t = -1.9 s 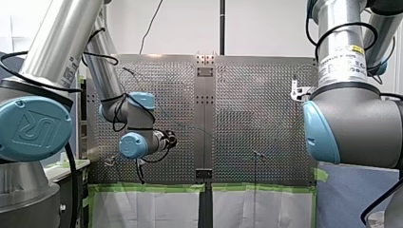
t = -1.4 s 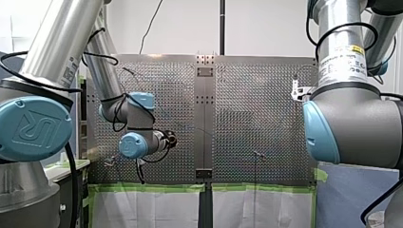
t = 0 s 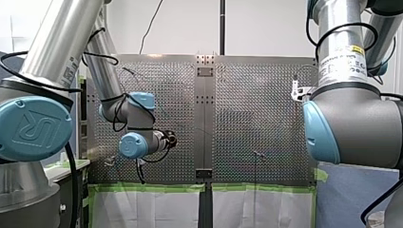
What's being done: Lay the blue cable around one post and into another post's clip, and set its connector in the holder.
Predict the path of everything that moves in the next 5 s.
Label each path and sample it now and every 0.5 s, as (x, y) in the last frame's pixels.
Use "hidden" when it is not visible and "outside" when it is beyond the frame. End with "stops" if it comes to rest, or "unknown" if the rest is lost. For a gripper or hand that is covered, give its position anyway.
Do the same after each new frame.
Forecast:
robot's right gripper: (301, 96) (301, 96) (302, 96) (302, 96) (303, 96) (306, 96) (310, 97) (315, 98) (325, 99) (323, 88) (309, 77)

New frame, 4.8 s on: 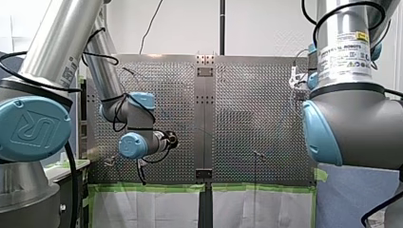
robot's left gripper: (175, 139) (168, 140) (159, 139) (153, 138) (153, 138) (153, 137) (155, 135) stops
robot's right gripper: (314, 81) (301, 86) (288, 116) (270, 122) (253, 121) (245, 123) (236, 130) (224, 130) stops

